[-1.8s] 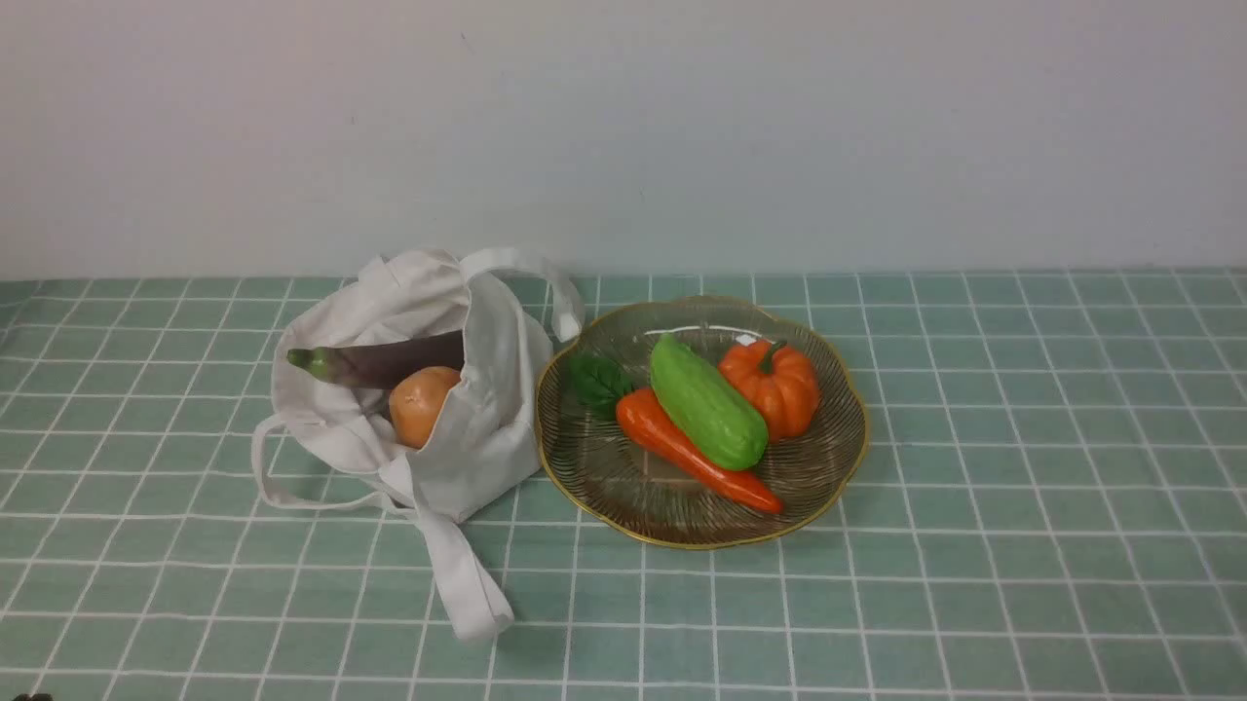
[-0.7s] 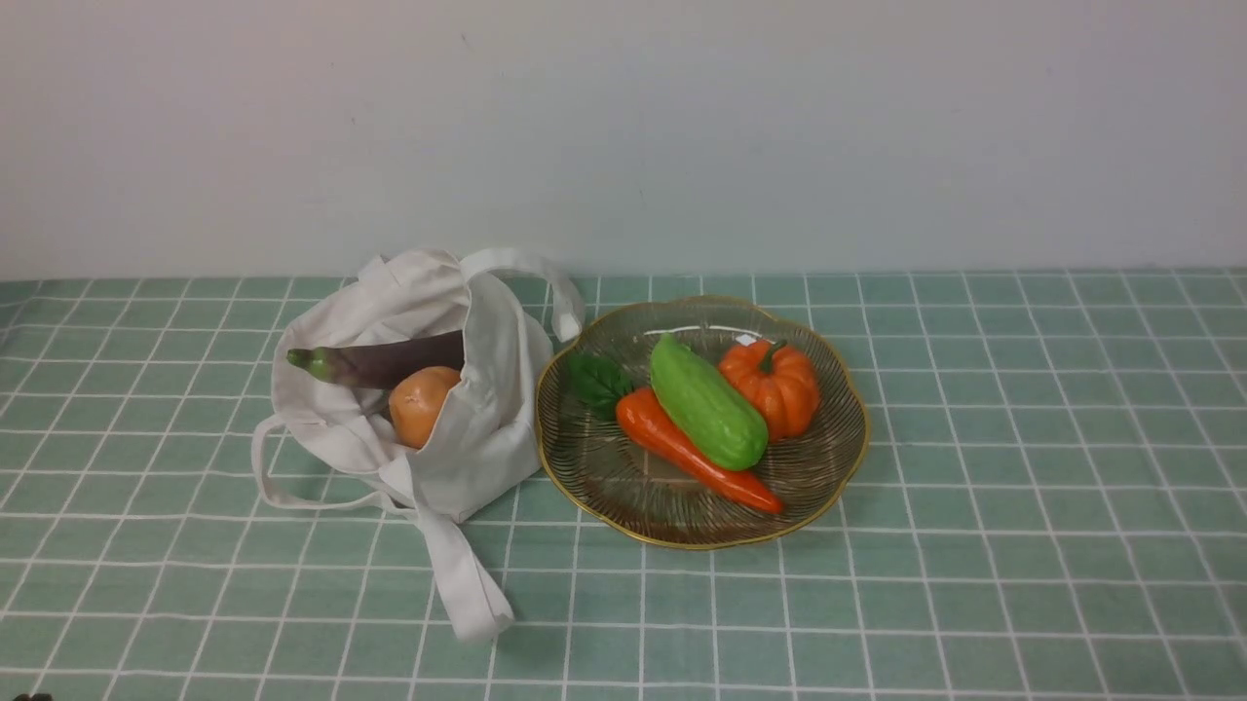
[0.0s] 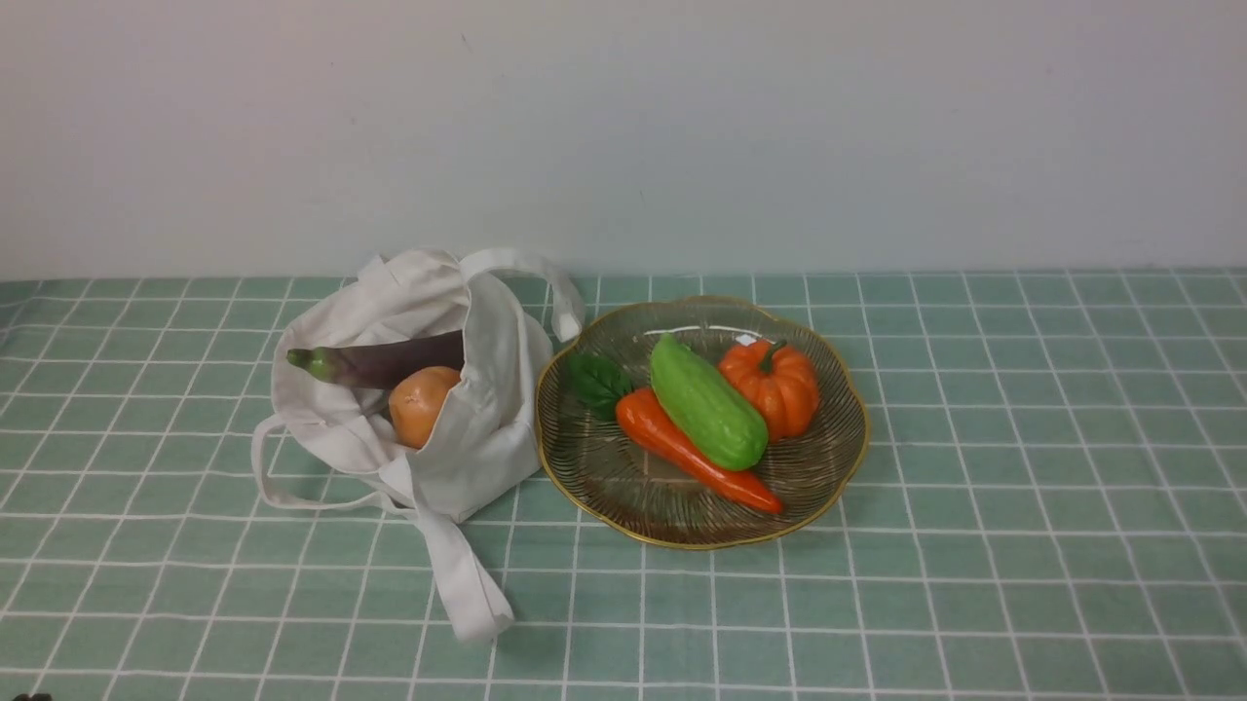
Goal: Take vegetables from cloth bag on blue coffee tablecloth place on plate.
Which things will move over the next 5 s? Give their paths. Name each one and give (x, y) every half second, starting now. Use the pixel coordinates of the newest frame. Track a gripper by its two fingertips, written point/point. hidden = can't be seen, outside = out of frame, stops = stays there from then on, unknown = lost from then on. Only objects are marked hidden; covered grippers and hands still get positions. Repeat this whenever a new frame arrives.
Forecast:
purple eggplant: (394, 360) (394, 360) (394, 360) (394, 360) (394, 360) (394, 360) (394, 360) (390, 362) (428, 292) (466, 222) (565, 305)
robot's left gripper: outside (158, 699)/(158, 699) (165, 621)/(165, 621) (178, 435)/(186, 434) (267, 306)/(325, 314) (303, 351)/(345, 378) (295, 349)/(331, 375) (310, 387)/(329, 400) (158, 325)/(176, 338) (296, 244)/(321, 244) (592, 491)/(615, 495)

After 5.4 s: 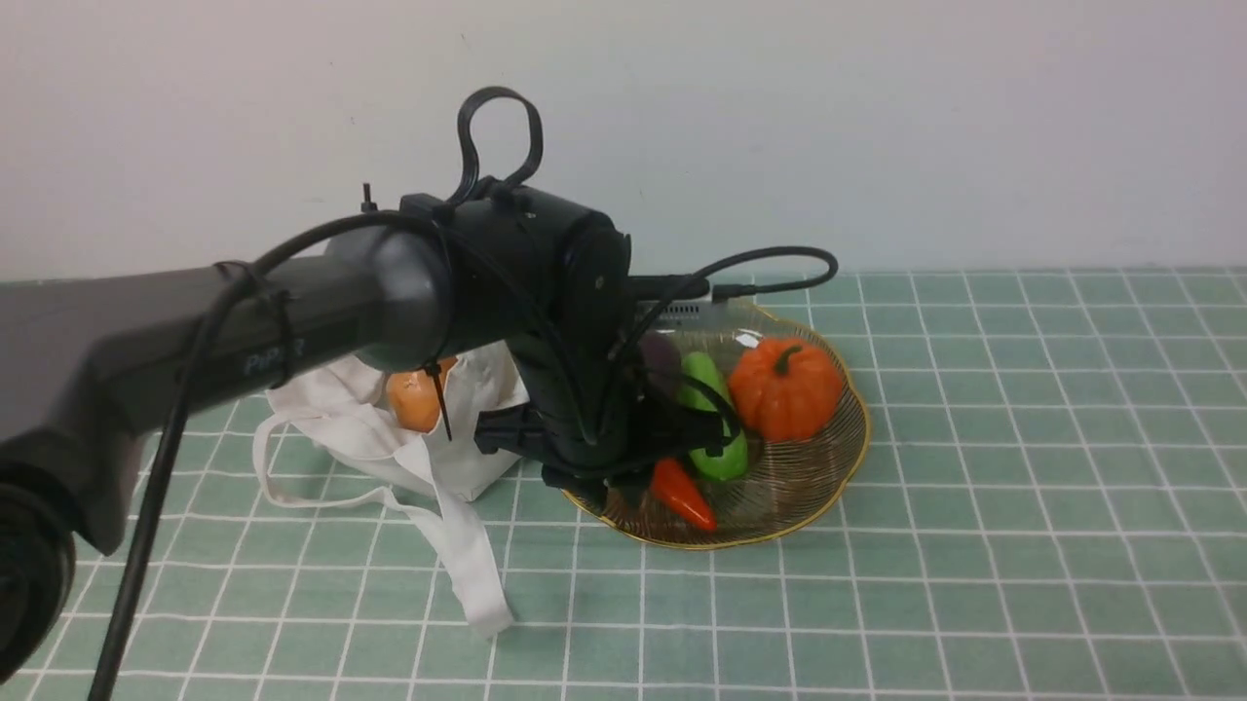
robot's left gripper: (612, 498)/(634, 498) (597, 448)/(683, 445) (441, 251)/(456, 254) (260, 551)/(261, 552) (233, 603)/(234, 603) (232, 629)/(233, 629) (42, 676)/(43, 676) outside outside stops

